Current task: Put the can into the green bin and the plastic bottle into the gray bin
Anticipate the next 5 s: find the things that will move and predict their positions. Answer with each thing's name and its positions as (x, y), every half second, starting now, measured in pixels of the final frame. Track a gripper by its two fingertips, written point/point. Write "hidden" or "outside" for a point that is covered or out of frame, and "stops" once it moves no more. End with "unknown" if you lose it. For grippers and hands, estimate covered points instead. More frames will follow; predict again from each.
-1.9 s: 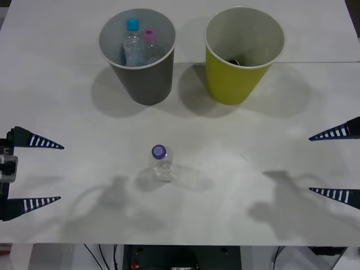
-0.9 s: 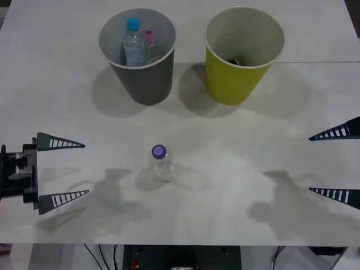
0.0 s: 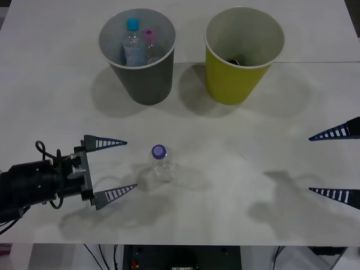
clear plastic bottle with purple cap: (161, 164) (161, 164) (161, 164) (161, 164) (160, 164) (153, 162) (133, 155) (103, 144) (77, 125) (62, 88) (54, 49)
robot's left gripper: (134, 184)/(125, 145) (157, 176)/(146, 140) (176, 175)/(164, 139) (186, 173)/(174, 139) (181, 161)/(177, 153) (175, 160)/(171, 151) (153, 152)/(150, 144) (127, 144)/(123, 137) (100, 124)/(96, 117) (80, 93)/(75, 86) (75, 50)/(70, 45)

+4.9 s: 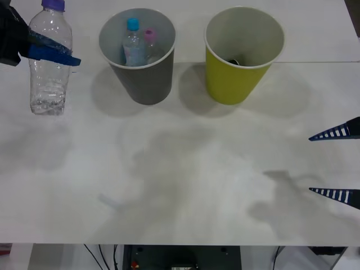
clear plastic bottle with purple cap: (51, 60) (64, 19) (101, 3) (122, 5) (130, 18) (133, 39) (136, 61) (138, 72) stops
robot's left gripper: (74, 61)/(70, 56) (86, 15)/(81, 12) outside outside outside (117, 12)/outside (74, 44)/(61, 23) (49, 88)/(39, 56) (48, 138)/(42, 97) (44, 169)/(44, 124) (43, 189)/(44, 142)

